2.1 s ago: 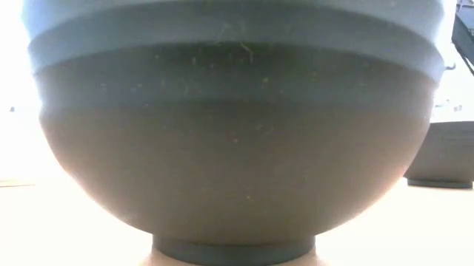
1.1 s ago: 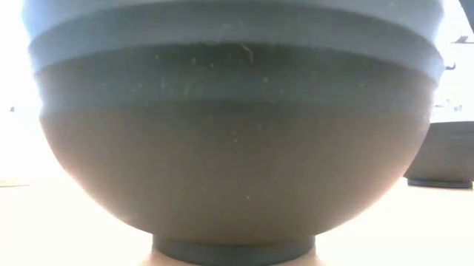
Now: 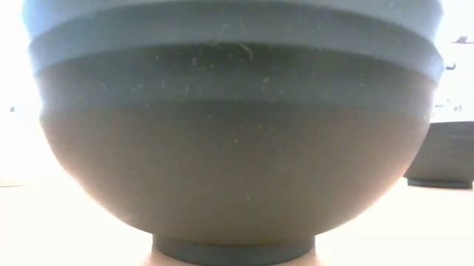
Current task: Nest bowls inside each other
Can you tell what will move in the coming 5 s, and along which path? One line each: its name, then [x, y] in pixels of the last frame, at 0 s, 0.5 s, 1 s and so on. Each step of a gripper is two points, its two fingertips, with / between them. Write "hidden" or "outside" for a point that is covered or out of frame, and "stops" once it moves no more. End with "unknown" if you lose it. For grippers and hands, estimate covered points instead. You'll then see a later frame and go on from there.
dark gray bowl: [441, 153] [441, 153] [442, 154] [447, 154] [449, 155] [450, 156] [449, 154] hidden hidden hidden hidden
right gripper: outside outside [426, 139]/[412, 139] [427, 140]/[415, 140] [428, 143]/[417, 143] [429, 147]/[418, 145] [449, 153]/[444, 147] outside outside outside outside

